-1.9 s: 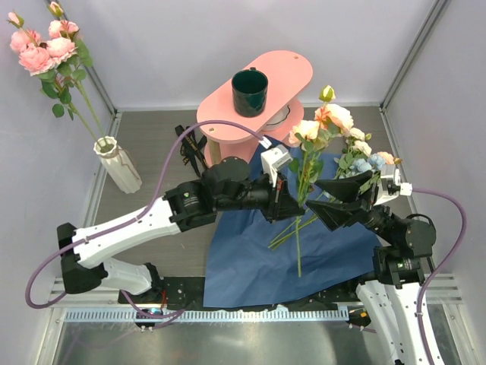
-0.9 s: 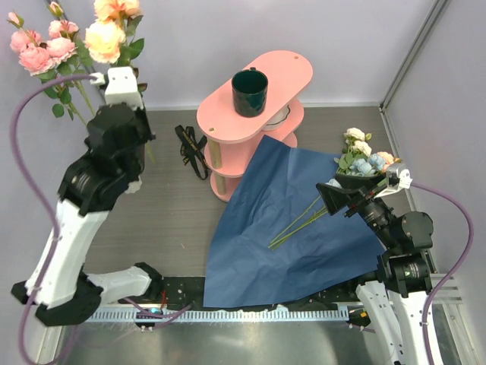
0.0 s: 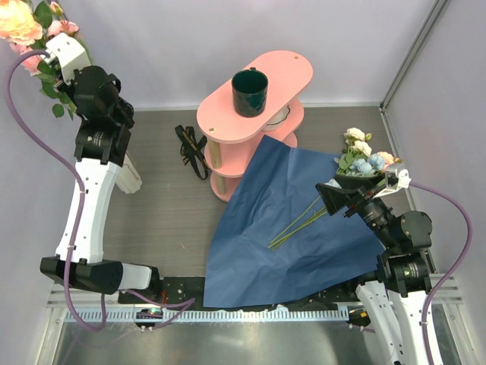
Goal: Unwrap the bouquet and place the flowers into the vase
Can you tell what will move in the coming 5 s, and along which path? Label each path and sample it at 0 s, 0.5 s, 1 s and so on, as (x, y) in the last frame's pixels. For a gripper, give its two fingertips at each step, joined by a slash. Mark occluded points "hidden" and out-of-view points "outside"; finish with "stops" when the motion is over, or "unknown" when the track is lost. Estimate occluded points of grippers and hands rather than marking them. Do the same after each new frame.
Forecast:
short peach rose stem: (49, 52) (58, 57) (66, 62) (74, 67) (103, 98) stops
robot's left gripper: (67, 82)/(69, 82) (81, 91)/(82, 90) (89, 101)/(90, 100) (92, 106)/(93, 105) (91, 124)/(116, 106) (142, 125)/(167, 112) (245, 146)/(262, 166) (274, 195)/(286, 221) (279, 203)/(291, 229) (281, 208)/(294, 233) (281, 210)/(294, 235)
robot's right gripper: (318, 183)/(335, 175) (318, 184)/(335, 175) (318, 184)/(335, 175) (318, 184)/(334, 175) (318, 184)/(334, 175) (314, 176)/(331, 176) (321, 192)/(334, 203) (338, 202)/(343, 209) (337, 207)/(339, 211) stops

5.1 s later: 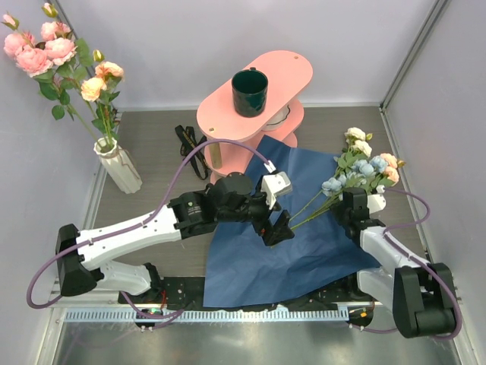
long peach rose stem: (348, 194) (349, 190) (358, 169) (319, 134) (315, 136) (313, 137) (311, 137) (264, 123) (165, 88) (106, 60) (66, 40)
robot's left gripper: (281, 210)/(294, 235) (281, 211)/(294, 236) (281, 212)/(294, 237) (283, 214)/(293, 239) (301, 183)/(317, 203) (314, 183)/(328, 193) (319, 183)/(319, 183) (265, 172)/(265, 172) (165, 131)/(165, 132) (117, 89)/(118, 89) (75, 59)/(75, 59)
robot's right gripper: (334, 206)/(336, 210) (338, 203)/(338, 204) (345, 189)/(345, 189) (313, 182)/(313, 181) (308, 194)/(308, 193) (309, 196)/(309, 196) (309, 198)/(309, 197) (316, 182)/(330, 172) (320, 179)/(335, 175) stops

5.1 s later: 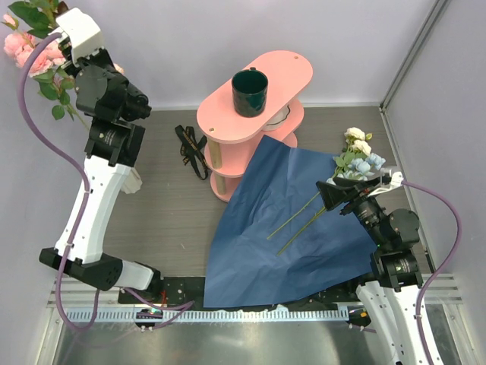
long peach rose stem: (62, 38) (53, 37) (49, 39) (51, 46) (60, 60) (70, 70) stops
robot's left gripper: (71, 59)/(72, 58) (51, 60)/(51, 60) (58, 69)/(59, 69) (64, 86)/(64, 86) (71, 107)/(75, 103) (73, 131)/(94, 107) (117, 147)/(137, 127) (190, 120)/(209, 125) (280, 186)/(288, 211) (274, 196)/(283, 222) (272, 193)/(281, 219)
robot's right gripper: (318, 182)/(334, 177) (318, 182)/(334, 177) (318, 182)/(334, 177) (317, 183)/(333, 178) (317, 183)/(333, 178) (317, 183)/(333, 178) (312, 182)/(328, 181) (314, 190)/(329, 199) (320, 192)/(331, 201) (313, 193)/(319, 200) (308, 196)/(312, 201)

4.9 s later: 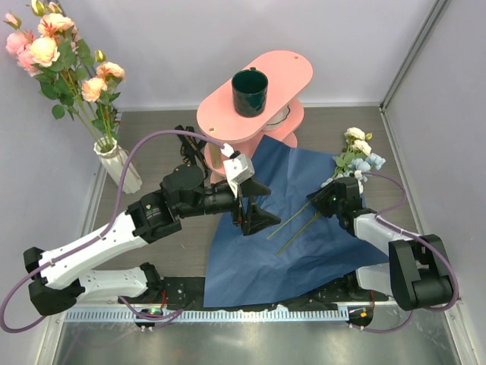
white rose stem: (330, 176) (327, 169) (324, 161) (335, 120) (339, 104) (337, 102) (327, 102) (251, 90) (150, 73) (92, 50) (50, 39)
robot's left gripper: (271, 193)/(281, 219) (273, 193)/(284, 218) (274, 193)/(285, 218) (275, 195)/(286, 220) (307, 177)/(321, 196) (323, 156)/(340, 168) (329, 157)/(334, 161) (316, 163)/(317, 163) (188, 125)/(189, 125) (118, 101)/(118, 101) (66, 78)/(67, 78)
robot's right gripper: (309, 196)/(313, 202) (309, 197)/(310, 197) (312, 187)/(312, 187) (323, 173)/(323, 173) (325, 176)/(325, 176) (319, 184)/(319, 184) (317, 186)/(317, 186) (313, 192)/(321, 181) (319, 183)/(331, 176) stops

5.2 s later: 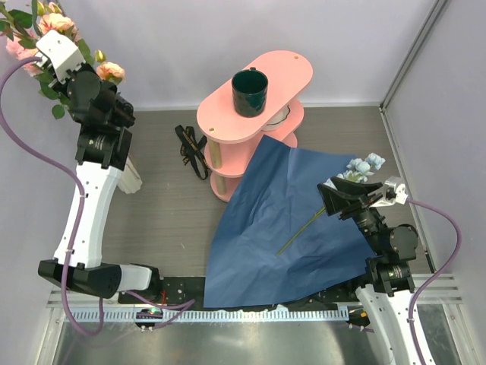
white rose stem: (36, 38) (27, 34) (34, 36) (44, 51) (58, 72) (70, 96) (64, 105) (58, 113) (51, 115) (46, 115) (46, 115)
robot's left gripper: (60, 72)/(61, 72) (47, 66)/(48, 66) (52, 74)/(53, 73) (63, 95)/(63, 94) (70, 110)/(75, 105) (69, 137)/(89, 110) (128, 111)/(148, 98) (262, 138)/(272, 156) (285, 198)/(294, 226) (285, 208)/(295, 241) (286, 207)/(297, 239)
robot's right gripper: (320, 183)/(332, 176) (320, 183)/(332, 177) (320, 183)/(332, 177) (320, 183)/(332, 177) (319, 184)/(332, 177) (319, 183)/(331, 176) (315, 179)/(328, 177) (322, 188)/(334, 195) (323, 201)/(331, 209) (325, 205)/(330, 211) (332, 205)/(332, 205)

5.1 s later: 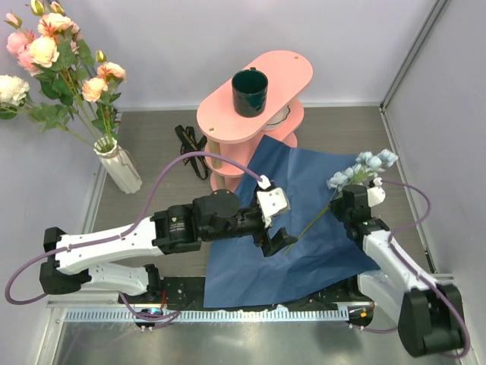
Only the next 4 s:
light blue flower stem: (346, 190) (355, 162) (338, 157) (321, 153) (315, 153) (276, 141) (200, 110) (119, 71) (68, 68)
robot's left gripper: (286, 208)/(297, 239) (285, 208)/(298, 239) (288, 196)/(306, 219) (288, 175)/(305, 188) (307, 184)/(309, 186) (289, 183)/(289, 183) (181, 143)/(181, 143) (121, 100)/(122, 100) (63, 86)/(63, 85)
robot's right gripper: (333, 203)/(333, 203) (336, 182)/(336, 182) (308, 178)/(308, 178) (304, 191)/(304, 191) (302, 192)/(302, 192) (300, 197)/(303, 184) (303, 184)/(312, 178) stops

